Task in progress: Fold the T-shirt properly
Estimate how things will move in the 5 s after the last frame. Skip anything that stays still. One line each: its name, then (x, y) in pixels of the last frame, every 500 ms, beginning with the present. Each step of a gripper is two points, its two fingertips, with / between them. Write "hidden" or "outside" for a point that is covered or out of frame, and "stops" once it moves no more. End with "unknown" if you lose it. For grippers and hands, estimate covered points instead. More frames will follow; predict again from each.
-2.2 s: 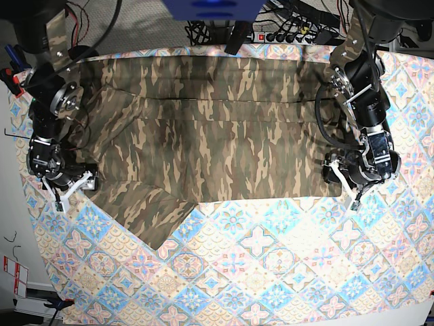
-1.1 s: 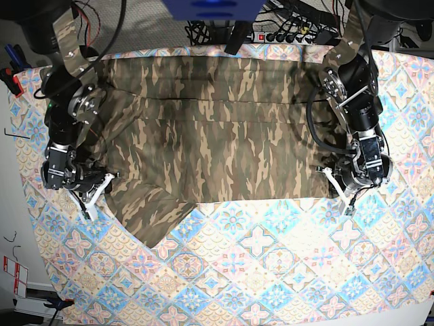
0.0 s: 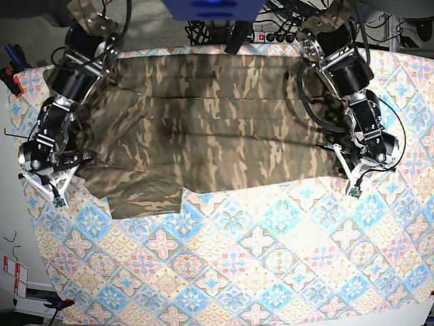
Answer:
robot's left gripper: (357, 159)/(356, 159) (362, 153)/(361, 153) (363, 153)/(361, 152) stops
robot's right gripper: (61, 164)/(59, 165) (56, 158)/(50, 159) (92, 180)/(67, 189) (113, 184)/(89, 192) (120, 180)/(106, 185) (108, 182)/(106, 183) (90, 186)/(89, 186) (96, 187)/(89, 187) (96, 196)/(78, 193) (117, 184)/(100, 181) (112, 181)/(95, 178)

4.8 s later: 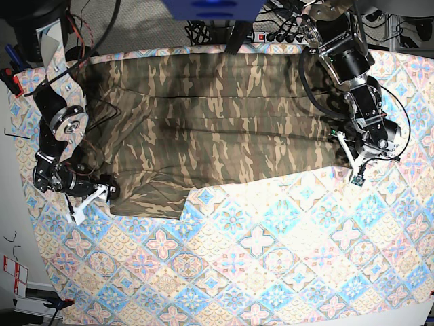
camouflage T-shirt: (195, 125) (195, 125) (195, 125) (195, 125) (195, 124) (192, 120) (178, 117) (170, 117) stops
robot's left gripper: (363, 150)/(361, 149) (360, 149)/(358, 148) (359, 149)/(358, 148) (359, 149)/(358, 148) (362, 152)/(361, 151) (368, 158)/(366, 158) (373, 140)/(372, 140) (358, 156)/(358, 155) (347, 172)/(328, 168) (326, 169)/(308, 164) (331, 166)/(314, 164)
robot's right gripper: (117, 183)/(100, 180) (94, 183)/(76, 180) (111, 176)/(93, 175) (116, 174)/(106, 174) (104, 169)/(103, 169) (74, 162)/(73, 162) (41, 146)/(40, 146) (52, 139)/(51, 139) (55, 144)/(54, 144) (55, 145)/(54, 145) (63, 146)/(62, 147)

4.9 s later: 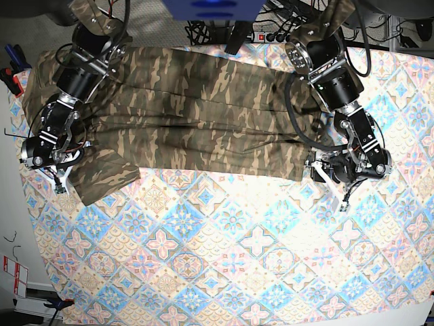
camouflage T-shirt: (170, 117) (170, 117) (170, 117) (170, 117) (170, 118) (175, 114) (184, 102) (184, 97) stops
robot's left gripper: (332, 168)/(315, 166) (307, 164)/(291, 162) (280, 165)/(264, 161) (283, 162)/(281, 161) (307, 182)/(306, 182) (320, 168)/(318, 167) (332, 147)/(330, 146) (333, 124)/(332, 123) (354, 125)/(334, 114) (367, 143)/(344, 131) (356, 162)/(332, 149)
robot's right gripper: (63, 147)/(62, 147) (62, 146)/(62, 147) (62, 147)/(62, 147) (61, 148)/(60, 148) (51, 154)/(50, 154) (46, 139)/(45, 139) (41, 111)/(41, 111) (57, 87)/(56, 87) (71, 88)/(53, 93) (48, 87)/(29, 89) (44, 102)/(25, 105)

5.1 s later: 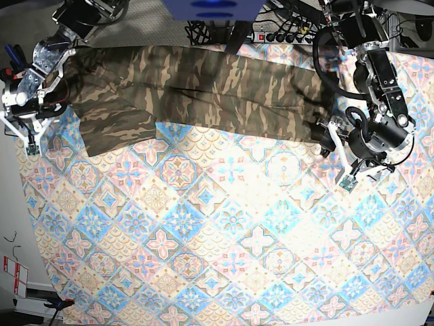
camouflage T-shirt: (184, 95) (184, 94) (184, 94) (184, 98) (183, 103) (187, 119) (194, 135) (195, 134) (197, 133) stops
robot's left gripper: (353, 160)/(329, 147) (334, 115)/(315, 100) (322, 107)/(303, 94) (313, 110)/(306, 105) (313, 113)/(310, 111) (329, 129)/(326, 128) (342, 147)/(339, 146) (344, 140)/(341, 139) (372, 153)/(353, 145) (386, 147)/(366, 137) (408, 136)/(387, 134)
robot's right gripper: (45, 109)/(25, 111) (78, 82)/(60, 86) (84, 79)/(66, 85) (81, 89)/(80, 89) (100, 130)/(99, 130) (86, 163)/(85, 163) (84, 164)/(83, 164) (76, 178)/(65, 180) (84, 186)/(72, 189) (101, 189)/(88, 194) (108, 192)/(96, 196)

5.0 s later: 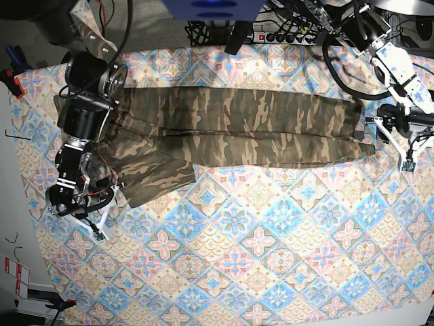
robot's left gripper: (408, 136)/(387, 134) (409, 138)/(387, 136) (409, 139)/(388, 136) (411, 141)/(389, 139) (410, 140)/(389, 138) (404, 136)/(383, 134) (392, 140)/(372, 137) (389, 143)/(368, 139) (388, 138)/(367, 135) stops
robot's right gripper: (108, 192)/(96, 196) (141, 180)/(123, 187) (137, 184)/(119, 189) (138, 171)/(119, 176) (136, 169)/(135, 169) (103, 174)/(102, 175) (109, 163)/(108, 163) (155, 123)/(154, 124) (202, 110)/(201, 111) (195, 114)/(192, 124) (183, 124)/(176, 141)

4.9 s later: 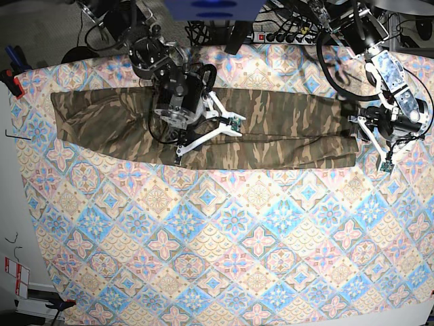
robot's left gripper: (387, 137)/(367, 133) (374, 140)/(353, 133) (370, 160)/(348, 151) (375, 167)/(345, 161) (345, 175)/(319, 172) (327, 200)/(326, 200) (319, 175)/(318, 175) (344, 131)/(343, 131) (364, 148)/(363, 148) (386, 139)/(355, 136) (368, 117)/(342, 116)
robot's right gripper: (191, 119)/(185, 136) (112, 155)/(97, 166) (78, 145)/(62, 155) (97, 133)/(83, 145) (104, 126)/(90, 138) (104, 122)/(91, 134) (104, 122)/(91, 134) (103, 124)/(89, 135) (104, 123)/(90, 134) (104, 116)/(90, 128) (105, 116)/(91, 128)

